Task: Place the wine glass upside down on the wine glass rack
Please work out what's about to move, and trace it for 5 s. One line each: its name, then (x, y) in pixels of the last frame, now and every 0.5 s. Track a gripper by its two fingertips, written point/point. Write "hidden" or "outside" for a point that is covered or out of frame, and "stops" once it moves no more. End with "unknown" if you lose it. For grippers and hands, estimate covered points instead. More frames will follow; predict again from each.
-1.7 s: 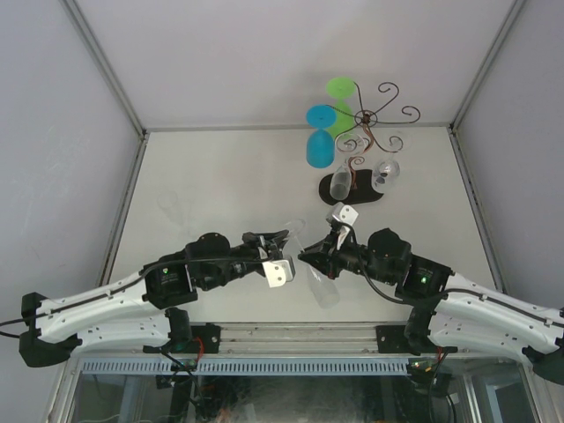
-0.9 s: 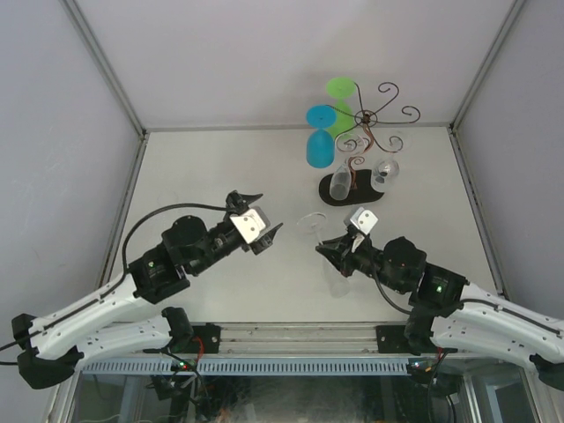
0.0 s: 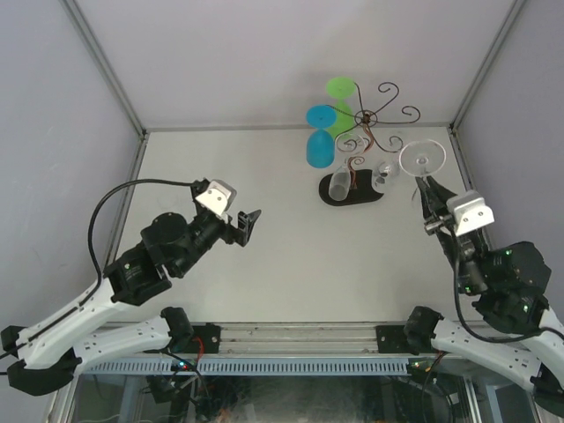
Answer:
clear wine glass: (421, 181) (450, 156) (462, 138) (452, 127) (444, 120) (430, 122) (414, 122) (408, 126) (401, 130) (397, 136) (398, 141)
robot's right gripper: (419, 173)/(421, 172) (459, 126)/(461, 125) (460, 118)/(462, 118) (457, 109)/(458, 109) (441, 110)/(442, 109) (431, 108)/(432, 108) (411, 109)/(412, 108) (399, 111)/(400, 110) (397, 117)/(397, 116) (394, 123)/(394, 122) (393, 130)/(393, 129)

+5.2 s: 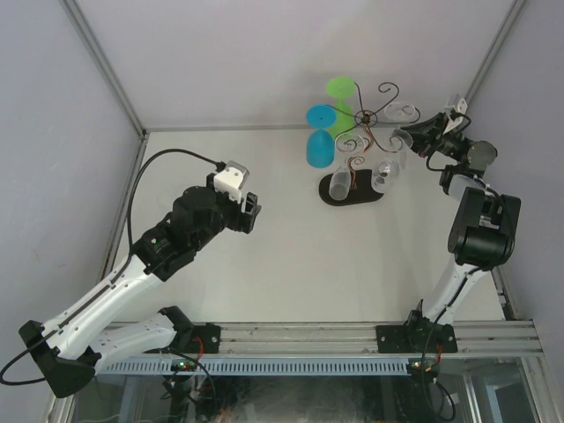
robot's left gripper: (236, 194)/(259, 206) (236, 195)/(259, 206) (237, 195)/(259, 207) (237, 196)/(260, 207) (239, 196)/(260, 208) (239, 196)/(260, 208) (237, 195)/(259, 207) (214, 190)/(241, 199) (172, 199)/(209, 201) (127, 216)/(163, 203) (127, 222)/(163, 210)
robot's right gripper: (395, 131)/(396, 130) (399, 135)/(400, 134) (406, 129)/(406, 128) (412, 125)/(413, 124) (405, 122)/(406, 121) (403, 126)/(410, 119) (430, 138)/(442, 132) (449, 138)/(470, 142) (408, 167)/(438, 171) (387, 187)/(417, 186) (340, 236)/(364, 220)

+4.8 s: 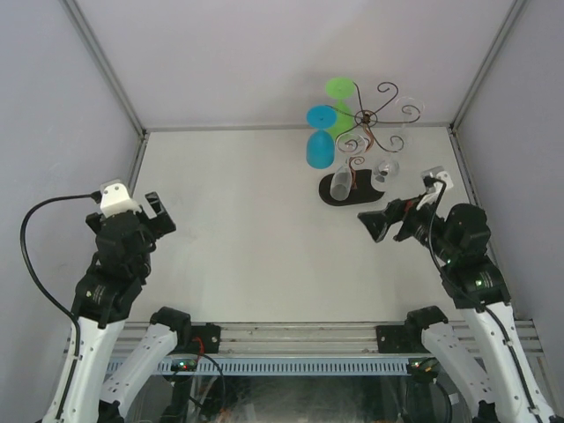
clear ribbed flute glass: (177, 215) (177, 215) (177, 215) (177, 215) (177, 215) (177, 215) (177, 215) (178, 212) (191, 211) (212, 214) (246, 228)
robot's left gripper: (124, 220)/(160, 207) (132, 226)/(167, 215) (134, 231)/(168, 220) (134, 233)/(168, 223) (134, 233)/(168, 223) (133, 233)/(168, 224) (133, 233)/(168, 224) (133, 233)/(168, 224) (133, 233)/(168, 224) (138, 233)/(172, 225) (169, 227)/(198, 223)
robot's right gripper: (359, 213)/(387, 204) (298, 260)/(322, 240) (241, 267)/(263, 242) (210, 248)/(225, 228) (179, 238)/(192, 217) (174, 236)/(188, 217) (175, 229)/(189, 214) (179, 224)/(184, 218) (187, 224)/(188, 223) (213, 225)/(213, 225) (243, 244)/(244, 243)

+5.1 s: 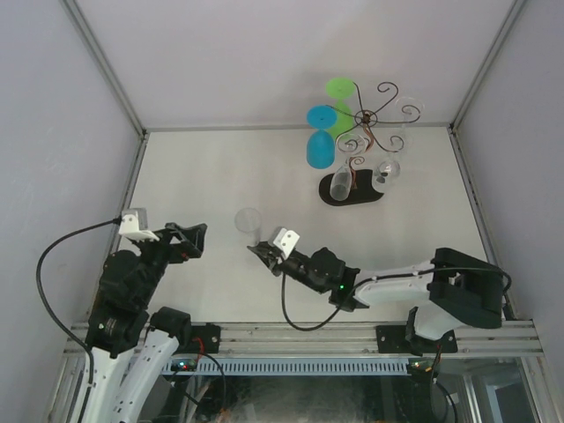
clear ribbed flute glass: (251, 231) (297, 225) (326, 225) (325, 223) (324, 221) (322, 220) (319, 225) (319, 240) (314, 242) (295, 229) (273, 225)
robot's left gripper: (176, 227)/(203, 224) (210, 229)/(234, 230) (247, 231)/(269, 236) (259, 229)/(278, 238) (264, 230)/(281, 241) (274, 228)/(286, 237) (284, 232)/(287, 235) (284, 229)/(284, 229) (273, 226)/(273, 226) (252, 217)/(252, 217) (219, 216)/(219, 216)
robot's right gripper: (249, 244)/(249, 243) (284, 239)/(285, 238) (306, 232)/(306, 231) (309, 225)/(310, 224) (304, 218)/(305, 217) (295, 222)/(296, 220) (291, 225)/(292, 224) (289, 229)/(292, 222) (289, 237)/(299, 218) (305, 249)/(317, 233) (316, 256)/(333, 243)

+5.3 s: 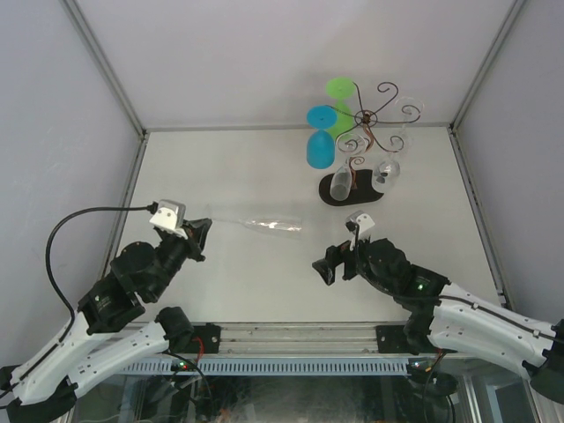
clear ribbed flute glass: (258, 225) (262, 235) (274, 247) (283, 258) (291, 269) (293, 271) (291, 274) (296, 262) (323, 257) (353, 251) (390, 221)
robot's left gripper: (210, 219)/(210, 219) (210, 220)/(210, 220) (232, 224)/(232, 224) (247, 229)/(247, 229) (254, 232)/(254, 232) (255, 234)/(255, 234) (255, 233)/(255, 233) (236, 216)/(254, 236) (223, 208)/(249, 225) (226, 192)/(255, 204) (230, 185)/(258, 196)
robot's right gripper: (314, 263)/(339, 248) (321, 255)/(345, 242) (321, 238)/(345, 223) (290, 250)/(303, 234) (272, 253)/(278, 243) (268, 253)/(271, 247) (267, 253)/(268, 252) (277, 241)/(277, 240) (309, 236)/(310, 236) (347, 231)/(348, 231) (392, 208)/(393, 207)

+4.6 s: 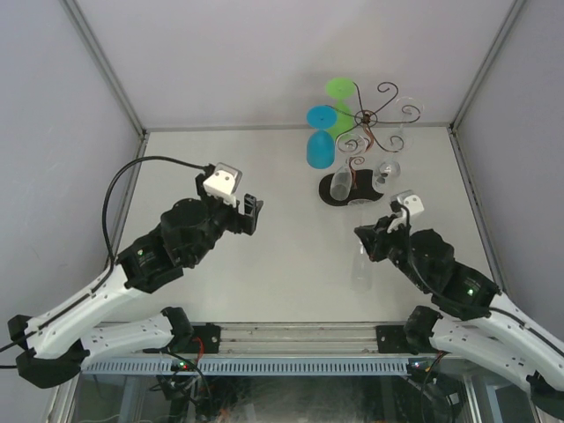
clear ribbed flute glass: (361, 249) (401, 210) (411, 183) (412, 226) (413, 248) (410, 252) (404, 245) (354, 223) (280, 214) (270, 204) (265, 224)
robot's left gripper: (232, 188)/(260, 201) (228, 185)/(255, 196) (226, 185)/(253, 195) (273, 127)/(304, 137) (340, 106)/(372, 114) (351, 104)/(382, 112) (345, 109)/(376, 126) (247, 171)/(271, 194) (231, 205)/(246, 216) (231, 204)/(250, 220) (244, 200)/(259, 215)
robot's right gripper: (357, 229)/(358, 228) (400, 192)/(401, 191) (408, 161)/(409, 160) (409, 206)/(411, 206) (416, 224)/(417, 224) (413, 228)/(415, 228) (406, 224)/(407, 223) (346, 212)/(347, 211) (274, 211)/(275, 210) (260, 195)/(261, 193) (254, 215)/(255, 214)

